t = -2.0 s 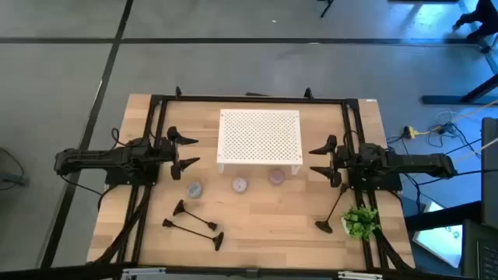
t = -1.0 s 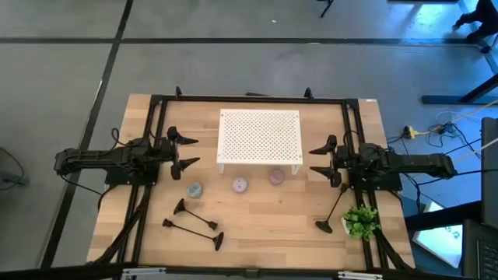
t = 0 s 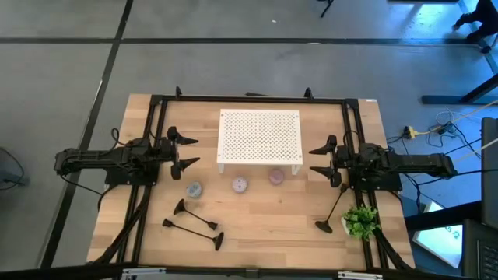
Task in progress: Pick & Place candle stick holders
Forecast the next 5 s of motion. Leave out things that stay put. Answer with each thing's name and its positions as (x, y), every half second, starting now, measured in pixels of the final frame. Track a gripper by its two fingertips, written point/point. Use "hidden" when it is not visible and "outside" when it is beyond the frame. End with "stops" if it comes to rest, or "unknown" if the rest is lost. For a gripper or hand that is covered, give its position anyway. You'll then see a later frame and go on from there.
robot's right gripper: (310, 167)/(309, 153) (310, 167)/(309, 153) (310, 167)/(309, 153) (310, 167)/(309, 153) (310, 167)/(309, 153) (310, 167)/(309, 153) (310, 167)/(309, 153) (325, 151)/(324, 135) (361, 147)/(353, 130) (364, 147)/(357, 129) (330, 160)/(322, 142)

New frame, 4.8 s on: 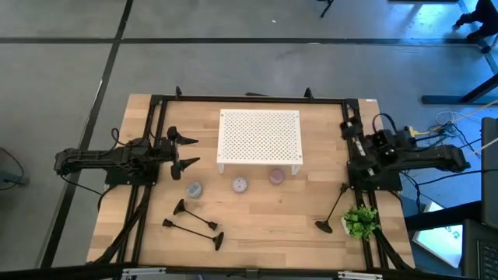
robot's right gripper: (349, 155)/(340, 136) (316, 187)/(304, 170) (289, 207)/(285, 188) (270, 203)/(278, 191) (263, 198)/(273, 190) (274, 197)/(286, 190) (273, 196)/(285, 188) (273, 194)/(283, 184) (269, 196)/(282, 182) (267, 187)/(282, 175) (270, 181)/(287, 172)

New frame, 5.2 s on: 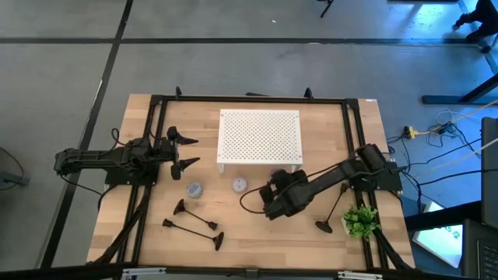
robot's right gripper: (269, 181)/(286, 173) (268, 180)/(285, 173) (267, 181)/(284, 174) (268, 182)/(282, 176) (270, 181)/(279, 177) (268, 183)/(278, 179) (268, 186)/(280, 179) (264, 177)/(281, 170) (263, 168)/(281, 162) (260, 166)/(277, 160) (261, 167)/(277, 160)

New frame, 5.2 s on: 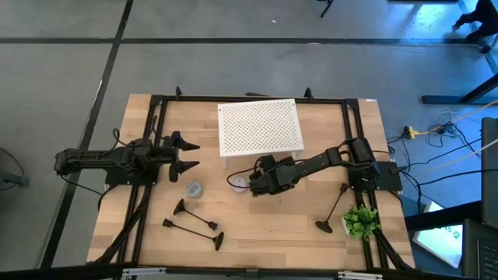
robot's right gripper: (261, 169)/(277, 162) (258, 169)/(274, 161) (256, 171)/(272, 163) (257, 173)/(273, 165) (257, 173)/(272, 165) (257, 173)/(272, 165) (258, 172)/(272, 166) (259, 175)/(271, 169) (263, 192)/(273, 184) (262, 192)/(271, 181) (266, 175)/(276, 163)

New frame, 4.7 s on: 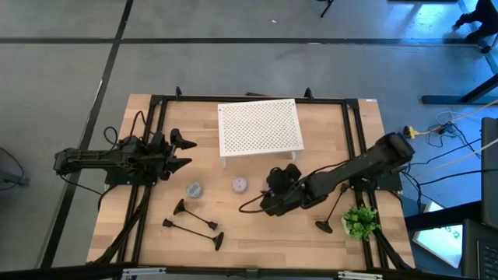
mauve round candle holder: (273, 178) (274, 170) (275, 167) (275, 164) (275, 161) (275, 160) (275, 160) (274, 150) (266, 132) (260, 123) (260, 121)
robot's left gripper: (197, 145)/(192, 160) (205, 162)/(202, 174) (211, 176)/(211, 177) (226, 175)/(226, 175) (232, 171)/(232, 171) (228, 162)/(228, 162) (226, 156)/(226, 156) (227, 171)/(227, 171) (222, 178)/(222, 178) stops
robot's right gripper: (262, 189)/(271, 177) (266, 171)/(276, 159) (266, 170)/(277, 157) (266, 166)/(277, 154) (266, 163)/(278, 151) (267, 163)/(278, 151) (267, 163)/(278, 151) (268, 149)/(281, 139) (253, 137)/(263, 126) (248, 125)/(259, 115) (251, 125)/(261, 116)

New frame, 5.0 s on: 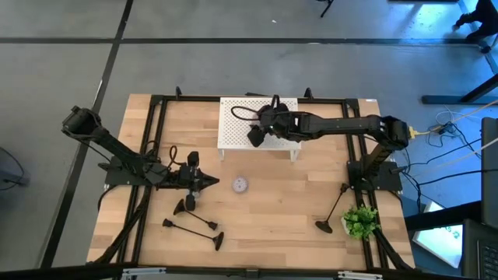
robot's left gripper: (219, 181)/(219, 181) (219, 181)/(219, 181) (219, 181)/(219, 181) (219, 181)/(219, 181) (219, 182)/(219, 182) (219, 182)/(219, 182) (219, 183)/(219, 183) (219, 184)/(219, 184) (214, 178)/(214, 178) (231, 189)/(231, 190) (226, 188)/(226, 188)
robot's right gripper: (251, 125)/(261, 116) (251, 125)/(261, 116) (250, 124)/(263, 114) (249, 126)/(261, 116) (246, 128)/(258, 117) (246, 127)/(258, 116) (249, 121)/(262, 111) (250, 124)/(262, 110) (258, 177)/(259, 156) (260, 191)/(260, 169) (285, 177)/(282, 156)

